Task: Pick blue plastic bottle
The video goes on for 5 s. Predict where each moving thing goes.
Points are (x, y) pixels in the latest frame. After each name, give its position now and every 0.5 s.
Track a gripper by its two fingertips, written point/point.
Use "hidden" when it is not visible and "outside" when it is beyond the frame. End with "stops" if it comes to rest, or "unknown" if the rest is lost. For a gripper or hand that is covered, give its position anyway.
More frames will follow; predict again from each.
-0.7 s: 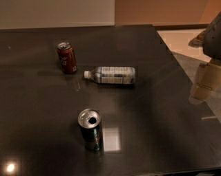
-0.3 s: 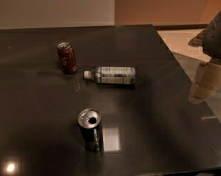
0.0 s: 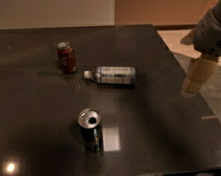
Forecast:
blue plastic bottle: (112, 75) (112, 75) (112, 75) (112, 75) (112, 75) (112, 75) (112, 75) (112, 77) (115, 76) (119, 71) (122, 62)
robot gripper: (186, 96)/(182, 42) (169, 85)/(165, 40) (152, 79)/(147, 39) (137, 78)/(131, 42) (126, 83)/(119, 47) (119, 88)/(111, 54) (116, 90)/(108, 60) (114, 88)/(108, 67) (116, 83)/(111, 68) (120, 77)/(114, 63) (123, 68)/(116, 54)

